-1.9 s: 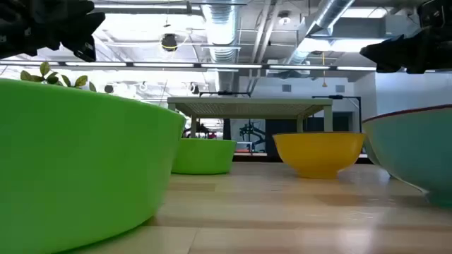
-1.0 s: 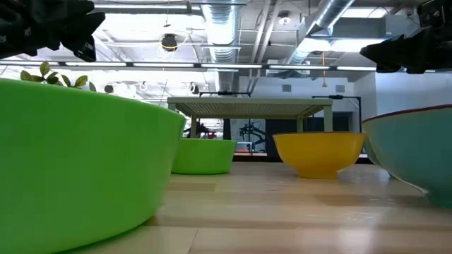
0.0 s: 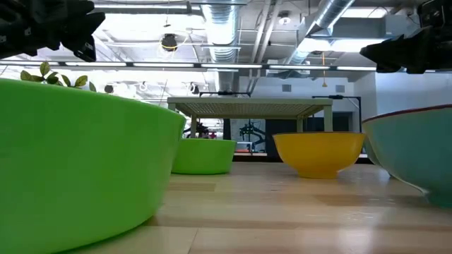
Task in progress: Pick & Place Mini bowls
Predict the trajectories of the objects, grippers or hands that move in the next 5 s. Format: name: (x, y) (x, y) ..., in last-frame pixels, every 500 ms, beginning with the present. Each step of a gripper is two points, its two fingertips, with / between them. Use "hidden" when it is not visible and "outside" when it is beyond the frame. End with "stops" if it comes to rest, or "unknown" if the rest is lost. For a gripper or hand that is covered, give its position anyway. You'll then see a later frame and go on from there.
robot's left gripper: (104, 17)/(94, 8) (104, 17)/(94, 8) (104, 17)/(94, 8) (104, 17)/(94, 8) (104, 17)/(94, 8) (104, 17)/(94, 8) (104, 17)/(94, 8) (104, 17)/(94, 8) (105, 12)/(95, 3) (117, 28)/(110, 19) (160, 17)/(154, 7)
robot's right gripper: (365, 51)/(360, 52) (365, 51)/(360, 52) (365, 51)/(360, 52) (365, 51)/(360, 52) (365, 51)/(360, 52) (365, 51)/(360, 52) (365, 51)/(360, 52) (365, 51)/(360, 52) (371, 11)/(365, 18) (371, 7)/(365, 14) outside

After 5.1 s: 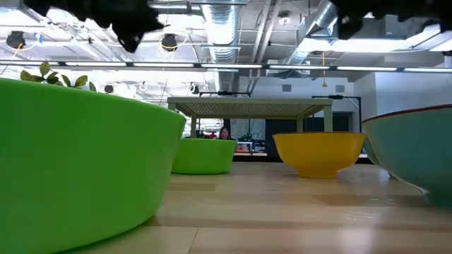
yellow bowl with patterned interior: hidden hidden hidden hidden hidden (158, 63) (189, 53) (194, 72) (198, 88) stops
small leafy plant: (58, 92) (58, 92) (57, 92) (51, 91) stops
robot's left gripper: (162, 33)/(157, 23) (145, 106)/(140, 101) (136, 130)/(133, 128) (116, 147)/(112, 145) (120, 120)/(119, 120) (166, 41)/(166, 40) (179, 67)/(180, 66) (182, 86)/(183, 86) (183, 86)/(185, 85) (181, 86)/(185, 84) (180, 87)/(187, 83)
robot's right gripper: outside outside/(278, 6) (275, 9)/(272, 14) (276, 12)/(273, 18) (276, 12)/(273, 18) (275, 13)/(273, 19) (274, 15)/(271, 21) (270, 24)/(268, 29) (270, 23)/(268, 29) (270, 23)/(268, 28) (265, 32)/(262, 36)

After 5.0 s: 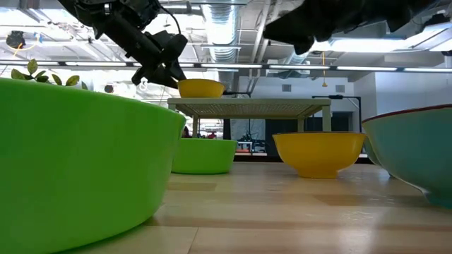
small green bowl: (201, 156) (201, 156) (201, 156) (201, 156) (206, 155) (213, 138) (229, 74) (249, 75) (255, 87) (254, 87) (249, 87)
robot's left gripper: (180, 87)/(187, 83) (179, 47)/(183, 41) (169, 40)/(168, 33) (170, 37)/(168, 29) stops
robot's right gripper: (265, 32)/(262, 36) (247, 48)/(243, 56) (225, 65)/(220, 71) (198, 121)/(196, 124) (205, 151)/(204, 151) (209, 142)/(209, 142) (234, 48)/(234, 48) (244, 70)/(244, 70) (248, 84)/(248, 84) (246, 83)/(246, 83) (242, 83)/(242, 83)

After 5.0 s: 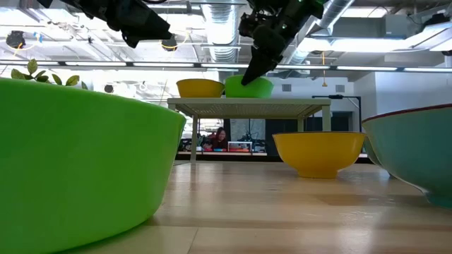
teal bowl: (410, 152) (410, 152) (410, 152) (410, 152) (410, 152) (410, 152) (410, 152) (409, 152) (408, 152) (380, 106) (351, 61)
robot's right gripper: (242, 83)/(242, 83) (244, 84)/(244, 85) (242, 77)/(242, 77) (261, 40)/(260, 44) (312, 35)/(309, 41) (340, 41)/(336, 45) (403, 93)/(401, 98) (416, 133)/(412, 134) (401, 154)/(399, 153) (411, 146)/(410, 146) (375, 54)/(375, 54)

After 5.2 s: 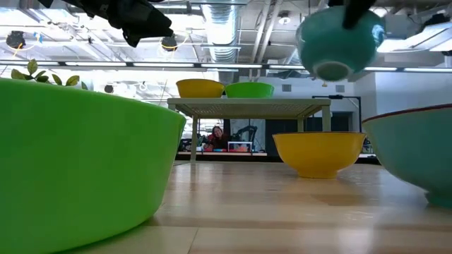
teal bowl: (340, 42) (312, 58) (304, 82) (301, 86) (297, 90) stops
robot's left gripper: (172, 32)/(170, 24) (172, 32)/(170, 24) (172, 31)/(170, 23) (172, 31)/(170, 23) (172, 32)/(170, 23) (172, 32)/(170, 23) (172, 32)/(170, 23) (167, 31)/(162, 20) (156, 17)/(146, 2) (41, 35)/outside outside
robot's right gripper: (344, 30)/(344, 31) (310, 58)/(310, 58) (304, 79)/(304, 79) (298, 92)/(298, 92) (299, 92)/(299, 92) (299, 87)/(298, 86) (288, 48)/(288, 50) (304, 29)/(298, 36) (367, 106)/(355, 111) (337, 66)/(324, 73) (339, 65)/(325, 72)

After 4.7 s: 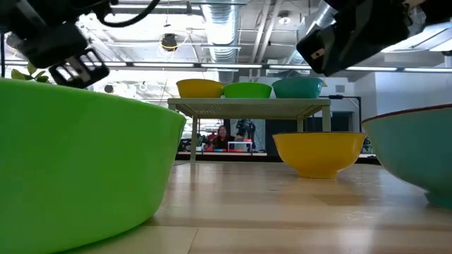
yellow bowl with patterned interior: hidden hidden hidden hidden (72, 35) (185, 18) (199, 48) (189, 66) (196, 80) stops
robot's left gripper: (24, 55)/outside outside outside outside (123, 53)/(123, 53) (167, 19)/(167, 18) (183, 45)/(183, 45) (173, 62)/(173, 62) (179, 76)/(179, 76) (179, 77)/(180, 76) (182, 79)/(183, 77)
robot's right gripper: (339, 67)/(325, 73) (341, 66)/(327, 73) (341, 67)/(327, 73) (341, 67)/(327, 73) (342, 69)/(328, 74) (340, 67)/(326, 72) (330, 69)/(317, 74) (317, 78)/(306, 82) (308, 85)/(299, 88) (303, 90)/(295, 93) (302, 90)/(295, 93)

